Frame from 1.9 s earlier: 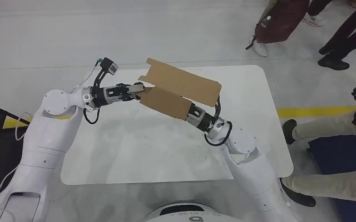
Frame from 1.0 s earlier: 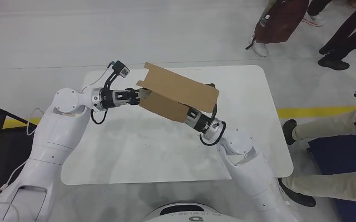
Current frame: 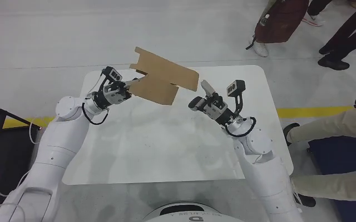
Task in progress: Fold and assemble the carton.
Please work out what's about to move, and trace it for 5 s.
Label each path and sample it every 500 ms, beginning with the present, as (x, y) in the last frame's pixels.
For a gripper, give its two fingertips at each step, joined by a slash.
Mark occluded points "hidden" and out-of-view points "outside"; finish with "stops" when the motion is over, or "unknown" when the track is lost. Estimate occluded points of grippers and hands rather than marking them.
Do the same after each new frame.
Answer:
brown cardboard carton: (161, 80) (162, 78) (158, 78) (162, 73) (176, 64) (181, 69) (179, 73) (177, 77) (176, 90) (175, 93) (173, 90)
left gripper: (140, 80)/(140, 83) (142, 78)/(142, 80) (146, 72)/(145, 74) (149, 68)/(147, 70) (158, 62)/(157, 65) (163, 67)/(162, 71) (160, 73)/(159, 77) (156, 79)/(156, 83) (155, 93)/(155, 97) (156, 94)/(156, 97) (154, 92)/(154, 95)
right gripper: (202, 81)/(189, 107) (185, 94)/(183, 108) (164, 109)/(195, 90) (157, 119)/(187, 93) (150, 133)/(176, 100) (155, 121)/(182, 92) (160, 119)/(187, 91) (166, 117)/(192, 89) (169, 122)/(194, 93) (167, 121)/(185, 97) (172, 124)/(185, 101)

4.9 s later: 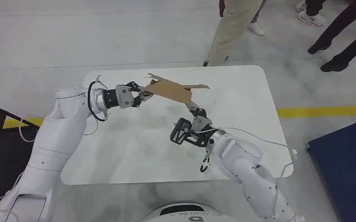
brown cardboard carton: (173, 90) (175, 89) (175, 89) (175, 90) (176, 92) (178, 93) (181, 92) (183, 92) (177, 103) (177, 106) (177, 111)
left gripper: (154, 92)/(153, 94) (156, 93)/(156, 96) (157, 95)/(157, 98) (158, 96)/(157, 99) (158, 96)/(157, 99) (156, 95)/(156, 99) (156, 89)/(159, 101) (134, 69)/(148, 100) (128, 64)/(145, 100) (128, 64)/(145, 100) (133, 64)/(151, 101)
right gripper: (173, 124)/(186, 101) (170, 123)/(183, 99) (169, 118)/(185, 94) (169, 114)/(186, 92) (165, 117)/(182, 98) (168, 114)/(183, 101) (175, 106)/(181, 101) (178, 103)/(181, 101) (176, 113)/(179, 111) (185, 112)/(186, 114) (189, 115)/(190, 117)

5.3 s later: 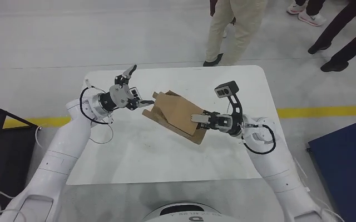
brown cardboard carton: (177, 115) (180, 116) (181, 118) (182, 117) (182, 115) (185, 113) (188, 111) (192, 108) (206, 105) (202, 104) (198, 104)
left gripper: (136, 65)/(155, 102) (154, 70)/(163, 110) (158, 70)/(162, 112) (157, 67)/(162, 109) (157, 63)/(162, 107) (157, 72)/(158, 111) (157, 83)/(154, 117) (157, 94)/(149, 124) (166, 85)/(162, 115) (173, 89)/(165, 117) (179, 92)/(167, 118)
right gripper: (191, 118)/(191, 120) (190, 117)/(191, 119) (187, 118)/(189, 120) (188, 115)/(189, 118) (189, 113)/(190, 115) (194, 110)/(195, 113) (201, 107)/(201, 110) (207, 105)/(207, 108) (222, 98)/(221, 101) (216, 98)/(216, 101) (211, 98)/(210, 101)

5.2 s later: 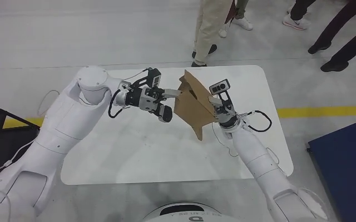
left gripper: (181, 93)/(169, 119) (174, 84)/(165, 113) (173, 76)/(166, 107) (180, 80)/(168, 109) (183, 88)/(164, 113) (177, 84)/(160, 109) (172, 79)/(155, 105) (166, 79)/(153, 99) (177, 95)/(157, 108) (184, 95)/(161, 109) (181, 90)/(161, 106)
right gripper: (209, 98)/(208, 101) (210, 96)/(209, 99) (208, 97)/(207, 100) (206, 98)/(205, 101) (203, 97)/(203, 101) (204, 96)/(203, 100) (204, 95)/(204, 99) (204, 95)/(203, 98) (203, 96)/(202, 100) stops

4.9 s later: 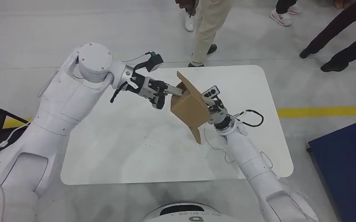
brown cardboard carton: (191, 105) (190, 105) (189, 107) (184, 110) (183, 111) (184, 113) (185, 115) stops
left gripper: (182, 92)/(160, 107) (174, 79)/(164, 102) (141, 57)/(159, 95) (145, 49)/(166, 92) (157, 50)/(174, 95) (162, 52)/(176, 97) (167, 55)/(179, 100) (176, 67)/(180, 106) (176, 87)/(175, 99) (173, 99)/(172, 106) (172, 99)/(165, 119)
right gripper: (201, 97)/(201, 100) (201, 97)/(200, 100) (200, 99)/(200, 102) (194, 101)/(194, 105) (193, 102)/(193, 105) (194, 104)/(194, 107) stops

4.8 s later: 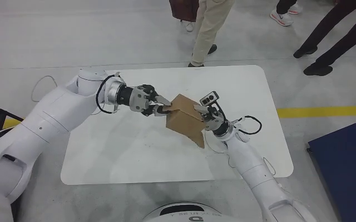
brown cardboard carton: (186, 118) (184, 115) (185, 115) (186, 114) (186, 114) (187, 115) (188, 117) (195, 121) (190, 123) (187, 123) (185, 123)
left gripper: (171, 104)/(170, 112) (172, 92)/(159, 129) (176, 99)/(160, 135) (180, 102)/(163, 137) (166, 91)/(156, 128) (142, 74)/(142, 112) (118, 56)/(128, 96) (93, 59)/(110, 98) stops
right gripper: (194, 107)/(194, 110) (194, 105)/(194, 108) (194, 103)/(194, 107) (195, 102)/(195, 105) (193, 102)/(193, 106) (191, 105)/(191, 108) (188, 107)/(189, 110) (181, 120)/(183, 122) (175, 122)/(177, 123) (177, 121)/(179, 122) (184, 118)/(187, 120)

